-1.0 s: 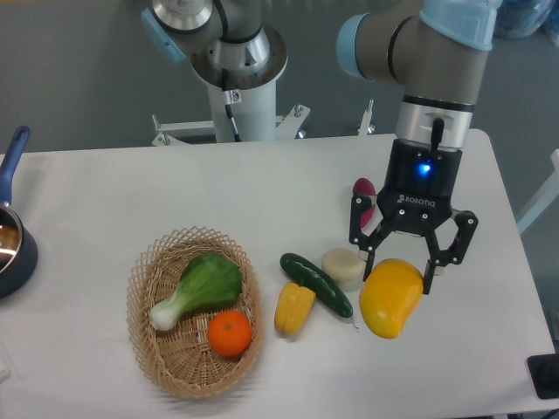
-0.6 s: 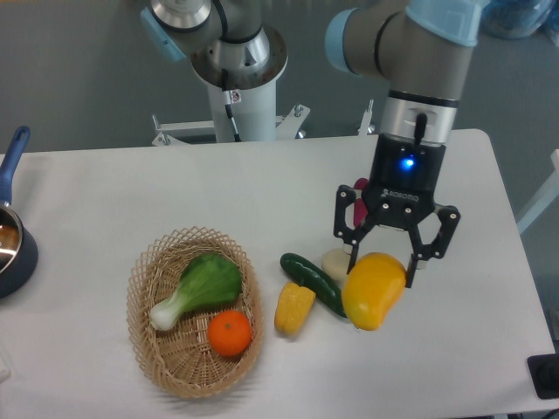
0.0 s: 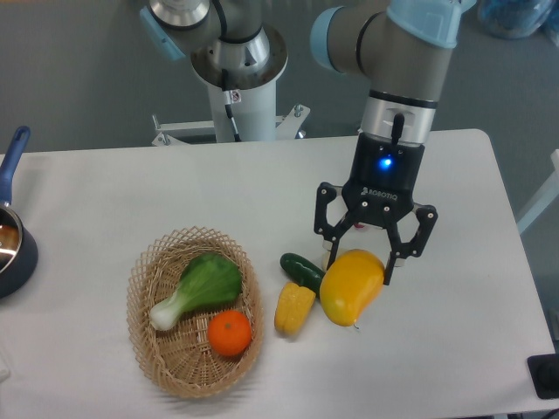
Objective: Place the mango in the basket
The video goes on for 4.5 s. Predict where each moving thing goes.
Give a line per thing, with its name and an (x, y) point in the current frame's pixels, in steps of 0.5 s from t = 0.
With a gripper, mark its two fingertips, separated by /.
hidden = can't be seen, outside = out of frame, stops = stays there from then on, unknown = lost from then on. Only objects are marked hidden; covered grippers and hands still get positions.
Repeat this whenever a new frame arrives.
yellow mango: (352, 286) (310, 300) (239, 308) (211, 325) (192, 340) (175, 347) (170, 347) (171, 347) (177, 347) (183, 346)
gripper: (379, 280)/(354, 275) (342, 293)/(319, 288) (268, 296)/(249, 292) (241, 317)/(222, 315) (222, 336)/(203, 333) (206, 340)/(188, 337) (199, 338)/(181, 335) (202, 339)/(181, 335) (210, 338)/(189, 334) (229, 336)/(182, 328)

